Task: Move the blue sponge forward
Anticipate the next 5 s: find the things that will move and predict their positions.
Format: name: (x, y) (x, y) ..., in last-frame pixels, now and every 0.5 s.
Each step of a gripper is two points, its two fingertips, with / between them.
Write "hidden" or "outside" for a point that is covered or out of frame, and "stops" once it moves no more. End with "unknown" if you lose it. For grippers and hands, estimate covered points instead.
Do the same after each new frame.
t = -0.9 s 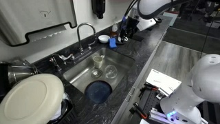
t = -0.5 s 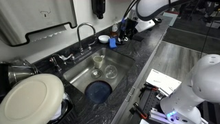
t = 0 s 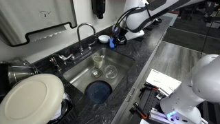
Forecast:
blue sponge: (113, 43) (113, 43) (113, 43) (113, 43) (113, 43) (113, 43) (113, 43) (113, 43) (113, 43) (115, 42) (122, 41)
gripper: (124, 44)/(116, 47) (123, 44)/(114, 46) (122, 44)/(113, 46) (118, 43)/(110, 45) (118, 44)/(109, 45) (115, 45)/(107, 46) (115, 45)/(108, 46) (113, 46)/(110, 46) (112, 46)/(111, 46) (114, 45)/(114, 45) (120, 43)/(120, 43)

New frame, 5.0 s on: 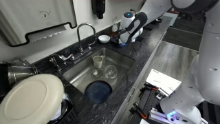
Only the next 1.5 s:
blue sponge: (122, 41) (132, 49) (135, 51) (137, 51)
gripper: (120, 43)/(120, 43) (130, 50)/(130, 50) (139, 53)/(137, 54) (140, 49)/(135, 51)

